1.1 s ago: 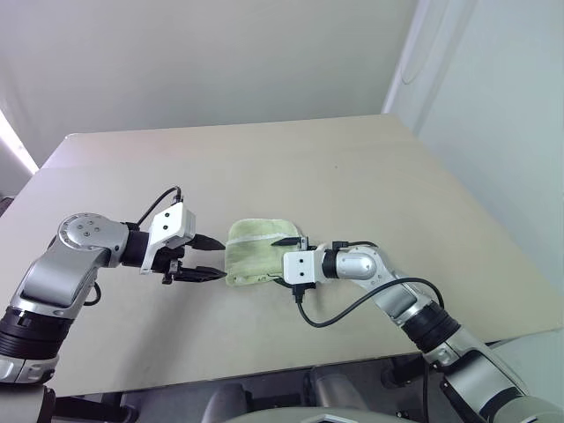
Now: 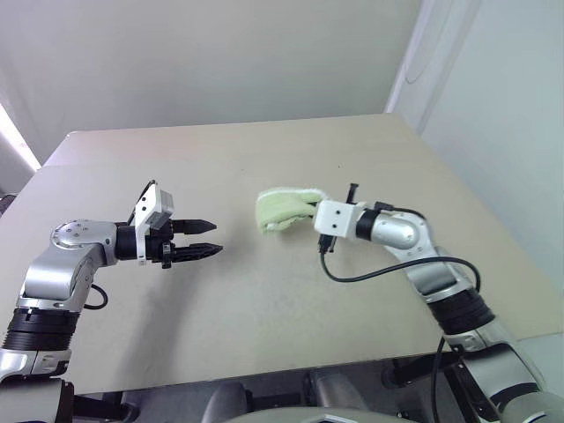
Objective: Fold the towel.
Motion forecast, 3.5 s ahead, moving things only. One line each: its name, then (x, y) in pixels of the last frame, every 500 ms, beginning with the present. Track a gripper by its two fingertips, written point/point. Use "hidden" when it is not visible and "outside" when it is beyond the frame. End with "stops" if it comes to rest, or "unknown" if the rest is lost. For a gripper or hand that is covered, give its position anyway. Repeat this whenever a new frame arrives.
light green towel: (293, 210) (356, 134) (368, 203) (365, 222) stops
left gripper: (217, 226)/(223, 248) (223, 220)/(230, 241) (225, 209)/(233, 227) (229, 206)/(236, 226) (237, 202)/(245, 220) (243, 200)/(251, 218) (245, 202)/(254, 220) (246, 212)/(253, 231)
right gripper: (305, 203)/(305, 213) (373, 132)/(368, 144) (369, 204)/(366, 211) (375, 223)/(362, 240) (376, 202)/(356, 228) (361, 186)/(336, 197) (346, 202)/(324, 214) (352, 160)/(328, 165)

